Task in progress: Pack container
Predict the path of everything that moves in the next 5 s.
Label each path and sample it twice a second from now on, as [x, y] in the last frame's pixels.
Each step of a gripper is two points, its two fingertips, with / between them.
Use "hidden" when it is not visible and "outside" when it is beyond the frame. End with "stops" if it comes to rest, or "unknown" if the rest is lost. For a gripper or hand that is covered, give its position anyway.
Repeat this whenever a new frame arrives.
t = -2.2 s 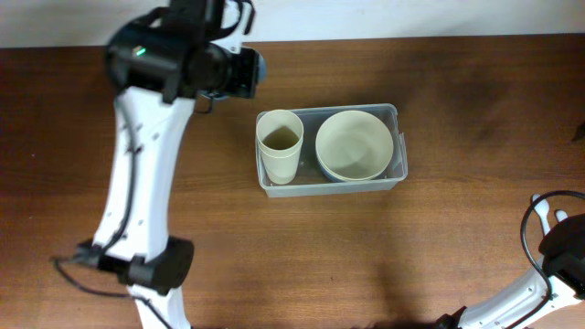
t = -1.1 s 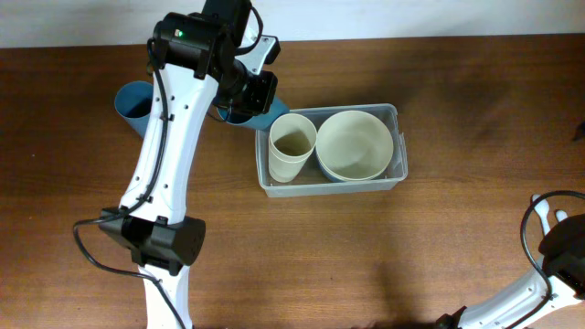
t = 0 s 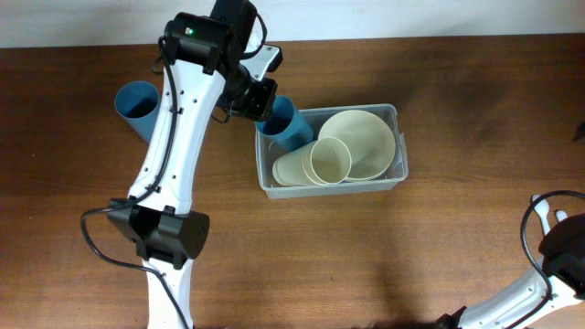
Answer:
blue cup: [287, 125] [300, 126] stops
blue cup: [145, 114] [145, 114] [145, 114] [145, 114] [147, 114] [158, 115] [187, 90] [248, 47] [308, 84] [301, 100] [303, 114]
robot's left gripper: [259, 113]/[271, 116] [210, 93]/[235, 95] [117, 90]/[146, 84] [107, 110]/[134, 101] [119, 118]/[143, 107] [133, 125]/[145, 120] [133, 95]/[133, 95] [227, 47]/[227, 47] [274, 85]/[274, 85] [261, 99]/[261, 99] [246, 88]/[272, 95]

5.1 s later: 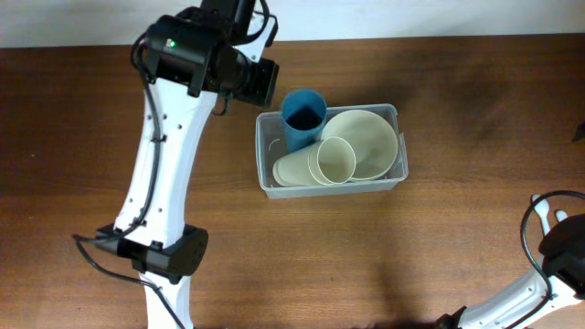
stacked cream cups: [315, 163] [315, 163] [315, 163] [315, 163] [315, 163] [315, 163] [307, 163] [305, 159] stops
robot's left gripper: [246, 81]/[272, 88] [294, 96]/[322, 109] [302, 139]/[326, 153] [293, 141]/[316, 156] [308, 149]/[329, 164] [305, 156]/[324, 169] [289, 151]/[292, 152] [267, 140]/[284, 149] [238, 113]/[271, 125] [60, 100]/[122, 86] outside/[40, 102]

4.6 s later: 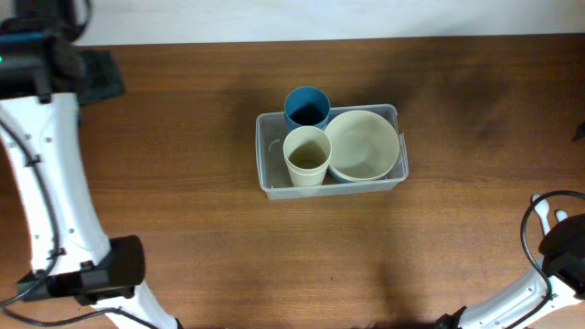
robot's left gripper: [39, 105]/[101, 87] outside/[41, 102] stops
robot's right gripper: [576, 140]/outside [576, 132]/outside [573, 133]/outside [541, 156]/outside [550, 178]/outside [530, 195]/[582, 195] [526, 220]/[573, 226] [510, 228]/[554, 232] [514, 227]/[558, 230] [510, 229]/[550, 233] [530, 233]/[540, 234]

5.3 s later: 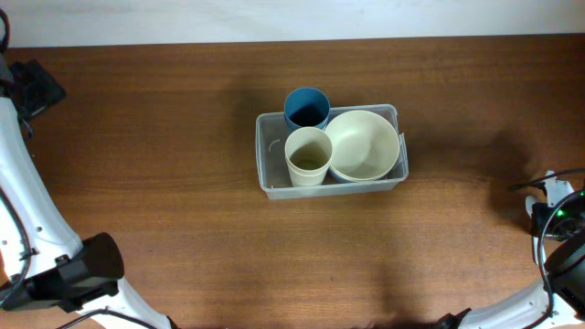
white plastic spoon: [535, 229] [549, 190] [480, 118] [360, 92] [329, 93] [297, 94] [266, 94] [270, 127] [273, 161] stops
robot's right gripper: [535, 233]/[536, 233] [548, 192]/[548, 192] [478, 97]/[478, 97] [365, 99]/[365, 98] [338, 62]/[338, 61] [286, 79]/[287, 79] [264, 101]/[267, 100] [254, 126]/[257, 125] [263, 136]/[270, 134] [249, 93]/[277, 82] [411, 45]/[455, 44]

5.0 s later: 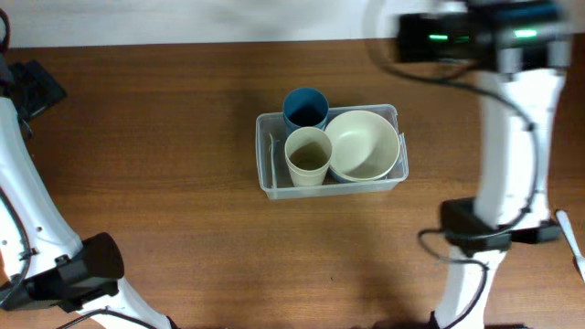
robot's right gripper: [392, 42]/[436, 40] [548, 85]/outside [550, 203]/outside [559, 224]/outside [544, 238]/outside [542, 237]/[583, 235] [537, 234]/[577, 233] [543, 239]/[573, 238] [555, 242]/[561, 242] stops

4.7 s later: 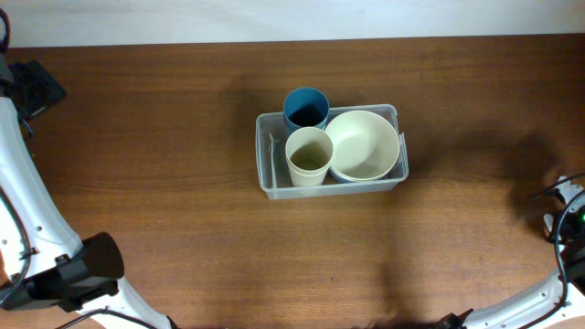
white plastic fork: [562, 247] [561, 247] [559, 239] [523, 190] [412, 108] [384, 89] stops
robot's right gripper: [552, 241]/[562, 241] [553, 241]/[562, 241] [557, 240]/[557, 240] [543, 183]/[544, 183] [489, 72]/[489, 72] [445, 44]/[496, 35] [424, 46]/[467, 50] outside [397, 26]/[397, 26] [391, 55]/[391, 55] [388, 72]/[388, 72]

